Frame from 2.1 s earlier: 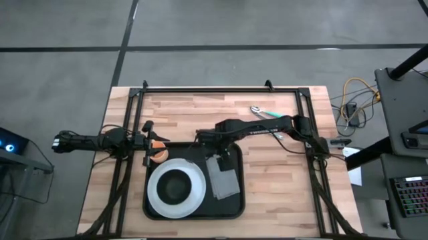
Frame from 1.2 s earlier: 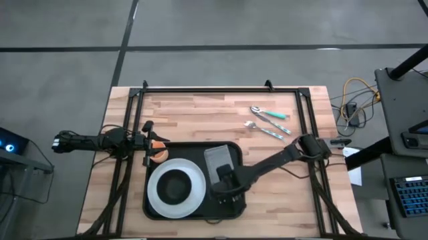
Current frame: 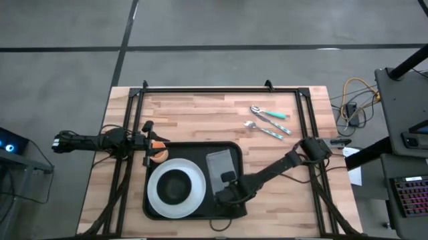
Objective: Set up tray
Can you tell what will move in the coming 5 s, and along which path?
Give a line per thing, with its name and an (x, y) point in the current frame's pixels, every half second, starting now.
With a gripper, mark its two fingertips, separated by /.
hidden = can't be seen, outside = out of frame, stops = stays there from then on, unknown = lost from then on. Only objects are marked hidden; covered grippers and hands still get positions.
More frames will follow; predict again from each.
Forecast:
gray napkin: (222, 177) (222, 181) (221, 185) stops
robot's right gripper: (228, 197)/(228, 197) (227, 203)/(227, 203) (223, 205)/(223, 204) (223, 205)/(222, 204) (223, 209)/(222, 201) (224, 207)/(222, 198) (230, 187)/(229, 177) (242, 162)/(243, 152) (258, 140)/(260, 132) (263, 123)/(266, 116) (263, 130)/(266, 122)

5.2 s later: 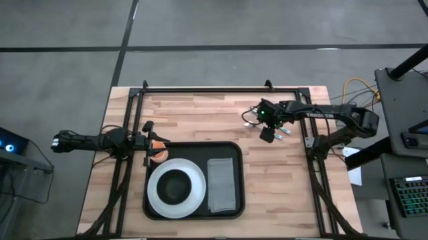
fork with patterned handle: (264, 130) (264, 130) (263, 130) (257, 127) (241, 123) (219, 136) (198, 143) (189, 145) stops
robot's left gripper: (170, 142)/(170, 147) (170, 142)/(170, 147) (170, 142)/(170, 147) (172, 143)/(171, 149) (172, 143)/(171, 148) (171, 142)/(171, 147) (174, 141)/(174, 147) (180, 143)/(180, 148) (192, 145)/(191, 151) (197, 147)/(197, 151) (197, 148)/(197, 150)
robot's right gripper: (264, 131)/(268, 124) (263, 135)/(266, 128) (262, 133)/(263, 131) (258, 129)/(259, 129) (236, 122)/(236, 122) (217, 135)/(217, 135) (192, 144)/(192, 143) (188, 145)/(188, 145) stops

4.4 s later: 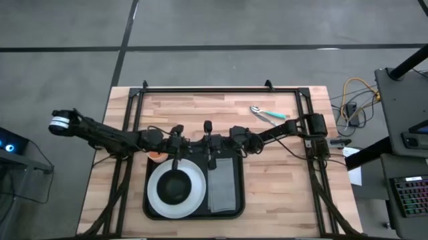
fork with patterned handle: (189, 145) (189, 144) (190, 143) (192, 141) (196, 140) (204, 144) (217, 157) (222, 167) (223, 174) (222, 177) (220, 180)
robot's left gripper: (197, 146)/(197, 151) (197, 148)/(197, 150) (197, 148)/(197, 150) (197, 148)/(197, 149) (200, 151)/(200, 153) (204, 158)/(204, 159) (215, 169)/(215, 170) (223, 180)/(224, 181) (223, 192)/(224, 192) (219, 200)/(220, 201) (217, 202)/(219, 202)
robot's right gripper: (188, 147)/(188, 146) (188, 147)/(188, 146) (188, 151)/(187, 145) (201, 154)/(199, 143) (216, 147)/(216, 136) (225, 158)/(223, 148) (246, 176)/(241, 167) (258, 176)/(253, 166) (261, 180)/(256, 170) (266, 189)/(260, 180) (266, 189)/(260, 179)

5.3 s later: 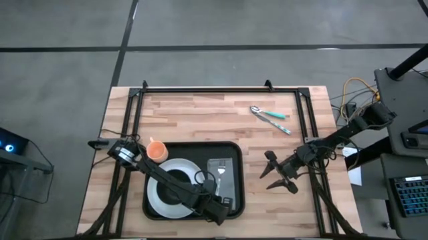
robot's left gripper: (218, 202)/(220, 203) (217, 202)/(219, 202) (218, 203)/(220, 203) (220, 204)/(222, 204) (222, 202)/(225, 202) (225, 199)/(231, 200) (233, 183)/(239, 190) (233, 168)/(237, 177) (233, 163)/(237, 172) (201, 150)/(203, 160) (189, 134)/(191, 143)
robot's right gripper: (266, 189)/(260, 179) (266, 189)/(260, 179) (266, 189)/(260, 179) (266, 189)/(260, 179) (266, 189)/(260, 179) (266, 189)/(260, 179) (266, 189)/(260, 179) (262, 183)/(257, 173) (258, 177)/(255, 166) (254, 167)/(253, 156) (250, 154)/(250, 144)

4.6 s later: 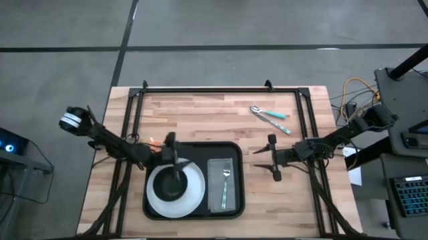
robot's left gripper: (194, 146)/(196, 156) (189, 130)/(191, 140) (176, 125)/(178, 134) (170, 123)/(172, 133) (160, 122)/(163, 132) (160, 120)/(163, 129) (163, 122)/(165, 131) (168, 125)/(170, 134) stops
robot's right gripper: (253, 165)/(252, 154) (250, 153)/(250, 143) (249, 143)/(250, 133) (250, 139)/(253, 130) (263, 134)/(266, 126) (269, 128)/(273, 122) (274, 124)/(279, 118) (270, 130)/(274, 124) (272, 129)/(274, 126) stops

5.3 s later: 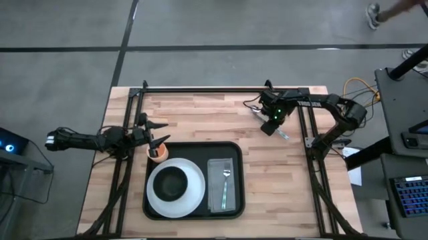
knife with patterned handle: (270, 125) (264, 131) (252, 141) (236, 160) (218, 178) (215, 188) stops
robot's right gripper: (272, 128)/(272, 128) (266, 134)/(266, 134) (254, 146)/(254, 146) (241, 164)/(241, 164) (221, 185)/(221, 184) (213, 193)/(214, 193) (215, 191)/(216, 191) (213, 190)/(217, 189) (212, 185)/(216, 183) (220, 172)/(223, 170) (221, 154)/(224, 151)

